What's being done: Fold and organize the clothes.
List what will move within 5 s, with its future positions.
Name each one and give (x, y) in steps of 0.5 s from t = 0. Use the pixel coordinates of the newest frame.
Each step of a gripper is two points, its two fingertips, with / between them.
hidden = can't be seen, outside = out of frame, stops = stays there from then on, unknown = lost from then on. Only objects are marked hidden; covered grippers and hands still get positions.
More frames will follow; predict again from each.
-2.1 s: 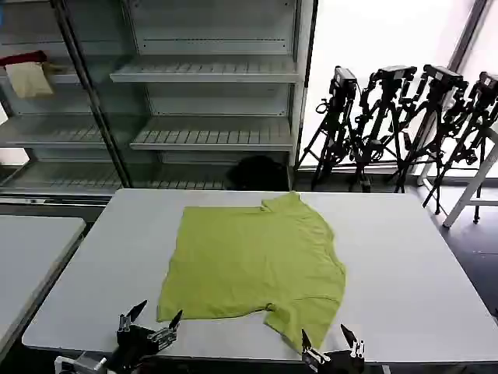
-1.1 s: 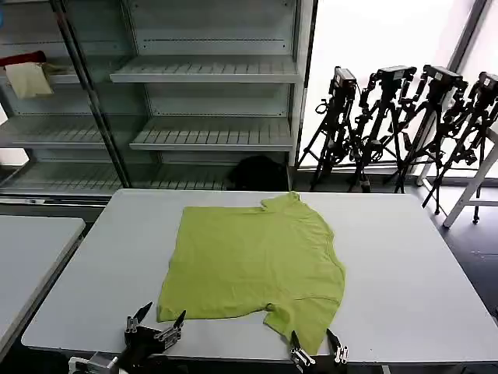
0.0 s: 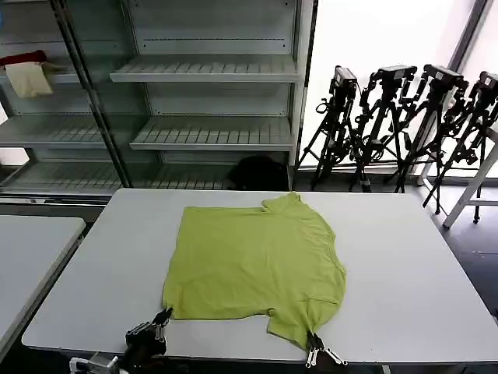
green t-shirt: (258, 265) (258, 261) (258, 247) (257, 242) (257, 242) (257, 242) (257, 242) (258, 242) (260, 243) (261, 245) (264, 245)
robot's left gripper: (171, 307)/(171, 307) (170, 287)/(170, 287) (173, 261)/(173, 261) (173, 258)/(173, 258) (162, 255)/(189, 257) (163, 261)/(190, 264) (164, 274)/(191, 277) (177, 279)/(178, 279) (179, 279)/(179, 279) (165, 278)/(191, 280) (185, 276)/(186, 276)
robot's right gripper: (310, 322)/(310, 322) (314, 294)/(314, 294) (309, 256)/(309, 256) (301, 238)/(301, 238) (290, 233)/(317, 231) (312, 245)/(339, 244) (337, 264)/(351, 264) (342, 270)/(342, 270) (342, 271)/(342, 271) (345, 271)/(345, 271) (347, 271)/(347, 271)

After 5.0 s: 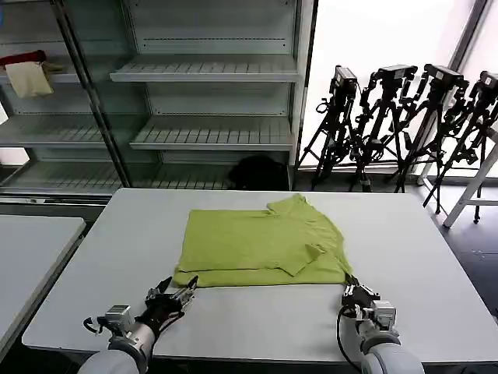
green t-shirt: (264, 245) (262, 247) (261, 249) (244, 263) (228, 277) (224, 280) stops
robot's left gripper: (185, 276)/(186, 276) (183, 277)/(183, 277) (178, 279)/(178, 279) (161, 293)/(161, 293) (122, 319)/(144, 321) (109, 316)/(142, 318) (111, 286)/(143, 288) (141, 244)/(168, 248) (148, 228)/(172, 233) (146, 229)/(169, 232) (141, 233)/(163, 236)
robot's right gripper: (347, 271)/(347, 271) (343, 274)/(343, 274) (337, 284)/(337, 284) (328, 300)/(328, 300) (309, 312)/(318, 311) (296, 310)/(327, 306) (292, 277)/(322, 274) (272, 229)/(298, 226) (266, 212)/(290, 209) (271, 215)/(294, 212) (274, 218)/(297, 214)

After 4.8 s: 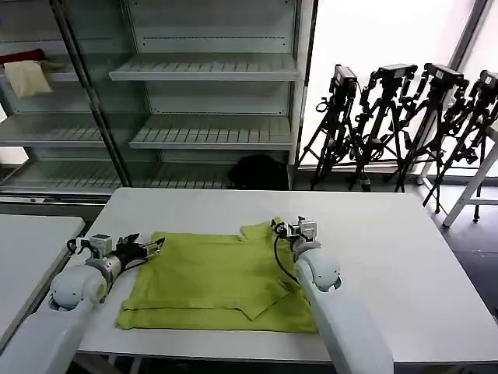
green t-shirt: (224, 280) (221, 278) (219, 277) (218, 275) (218, 275) (219, 279) (219, 286) (219, 291) stops
robot's left gripper: (141, 233)/(164, 236) (140, 234)/(162, 237) (150, 238)/(151, 238) (154, 239)/(154, 239) (152, 234)/(152, 234) (154, 235)/(154, 235) (141, 256)/(141, 256) (139, 273)/(139, 273) (129, 272)/(154, 279) (125, 261)/(153, 268) (111, 272)/(142, 272)
robot's right gripper: (273, 216)/(296, 213) (274, 222)/(292, 218) (280, 224)/(280, 224) (281, 224)/(281, 224) (282, 217)/(282, 217) (286, 226)/(286, 226) (290, 246)/(290, 246) (293, 267)/(293, 267) (282, 278)/(309, 270) (290, 275)/(318, 267) (310, 238)/(339, 235)

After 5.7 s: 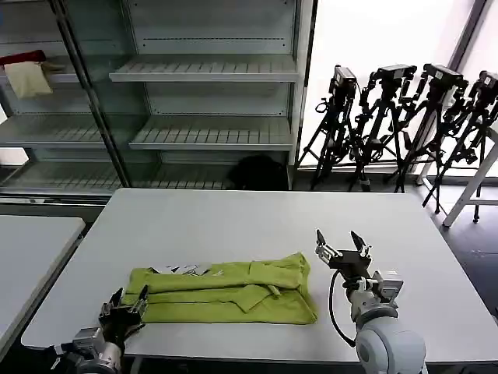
green t-shirt: (220, 291) (224, 291) (220, 291) (164, 286) (140, 285) (159, 289) (162, 291) (166, 292) stops
robot's left gripper: (132, 286)/(139, 286) (144, 289)/(144, 289) (138, 281)/(138, 281) (83, 261)/(83, 261) (62, 232)/(62, 232) (158, 261)/(158, 261) (197, 279)/(198, 279) (198, 280)/(225, 291) (190, 264)/(219, 273) (107, 261)/(138, 263) (118, 274)/(146, 273)
robot's right gripper: (320, 225)/(349, 226) (324, 224)/(353, 225) (330, 225)/(359, 227) (334, 230)/(363, 233) (338, 236)/(367, 239) (340, 241)/(369, 244) (337, 238)/(366, 241) (334, 240)/(362, 241) (335, 241)/(364, 242) (324, 237)/(352, 236) (319, 242)/(347, 240)

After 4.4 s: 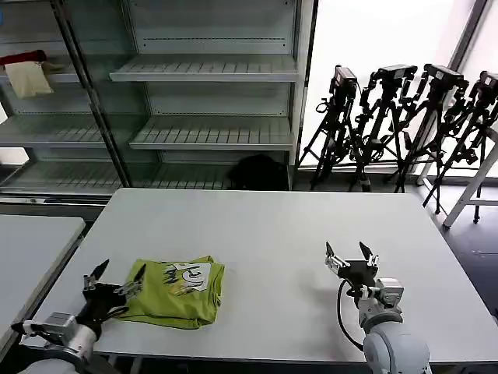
green t-shirt: (169, 292) (169, 292) (170, 292) (155, 289) (140, 286) (138, 283) (154, 283) (170, 282) (194, 282) (203, 284) (204, 284)
robot's left gripper: (115, 259)/(146, 262) (112, 272)/(141, 271) (136, 282)/(140, 281) (144, 287)/(144, 287) (138, 282)/(138, 282) (65, 249)/(65, 249) (85, 227)/(85, 227) (183, 264)/(184, 264) (216, 264)/(243, 278) (215, 250)/(244, 263) (166, 236)/(196, 243)
robot's right gripper: (327, 237)/(355, 237) (320, 241)/(348, 239) (320, 244)/(347, 243) (319, 245)/(346, 244) (319, 247)/(347, 246) (324, 248)/(352, 247) (329, 252)/(357, 251) (331, 255)/(358, 254) (312, 250)/(339, 248) (256, 256)/(282, 252) (220, 277)/(247, 274)

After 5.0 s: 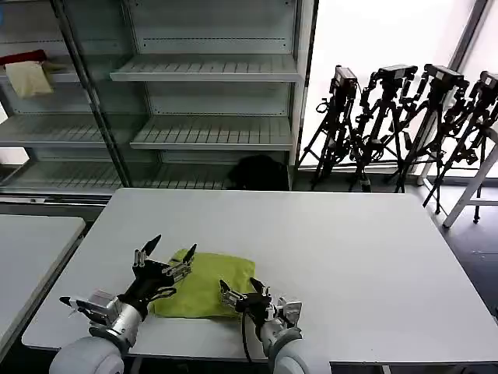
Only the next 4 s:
green t-shirt: (204, 284) (204, 284) (211, 285) (232, 281) (254, 277) (264, 277) stops
robot's left gripper: (166, 236)/(196, 243) (149, 239)/(179, 244) (146, 242)/(176, 246) (145, 246)/(175, 250) (148, 247)/(177, 250) (147, 242)/(177, 244) (145, 238)/(175, 240) (143, 237)/(173, 239) (141, 239)/(171, 241)
robot's right gripper: (220, 277)/(247, 274) (240, 282)/(240, 282) (248, 279)/(248, 279) (270, 269)/(270, 269) (279, 270)/(304, 272) (308, 263)/(335, 263) (338, 255)/(368, 252) (359, 253)/(390, 248) (371, 249)/(403, 246)

